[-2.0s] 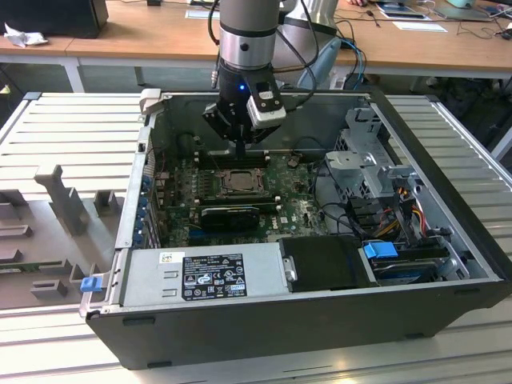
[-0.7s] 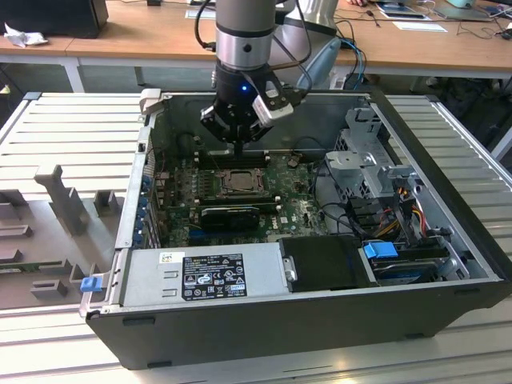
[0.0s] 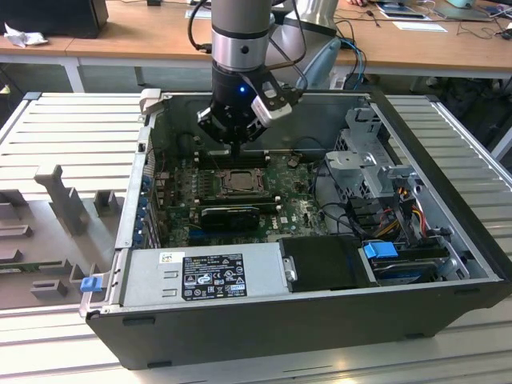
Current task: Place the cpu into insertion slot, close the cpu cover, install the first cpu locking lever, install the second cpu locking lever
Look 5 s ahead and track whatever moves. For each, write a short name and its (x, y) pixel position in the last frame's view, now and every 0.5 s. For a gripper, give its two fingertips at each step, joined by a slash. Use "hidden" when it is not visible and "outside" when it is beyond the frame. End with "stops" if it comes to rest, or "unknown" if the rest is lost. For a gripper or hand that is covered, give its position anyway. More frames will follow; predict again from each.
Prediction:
gripper: (234, 159)/(234, 159) (234, 160)/(234, 160) (230, 160)/(230, 161) (224, 161)/(224, 161) (211, 161)/(211, 161) (202, 161)/(201, 161) (201, 159)/(200, 159) (201, 156)/(200, 156) (203, 156)/(203, 156) (206, 156)/(205, 156) (197, 156)/(197, 156)

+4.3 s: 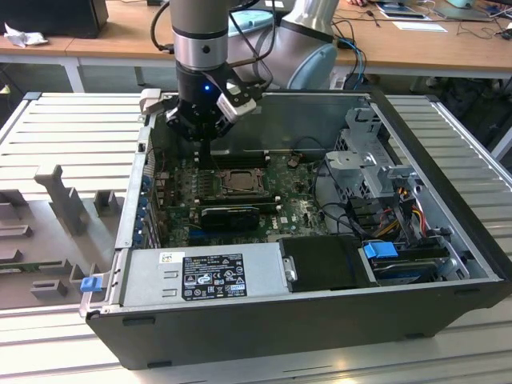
metal cpu locking lever: (216, 163) (218, 163) (219, 162) (221, 162) (222, 162) (233, 162) stops
gripper: (206, 156)/(206, 156) (200, 156)/(200, 156) (199, 154)/(198, 154) (205, 153)/(205, 154) (220, 154)/(219, 154) (232, 155)/(232, 155) (233, 155)/(233, 155) (234, 156)/(233, 156) (234, 155)/(233, 155) (234, 158)/(234, 158) (237, 160)/(237, 160)

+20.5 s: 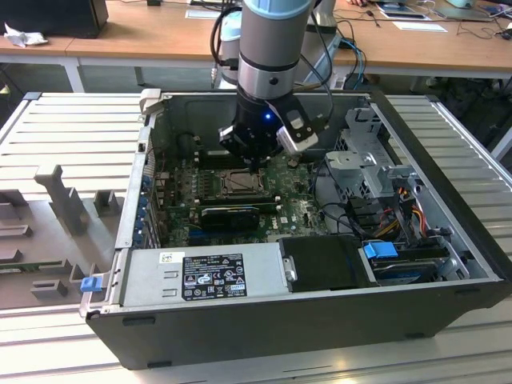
gripper: (254, 172)/(253, 172) (254, 178)/(253, 178) (252, 181)/(252, 181) (248, 183)/(247, 183) (247, 185)/(247, 185) (246, 186)/(246, 186) (246, 186)/(246, 186) (246, 187)/(246, 187) (240, 185)/(240, 185) (236, 189)/(236, 189) (232, 193)/(232, 193)

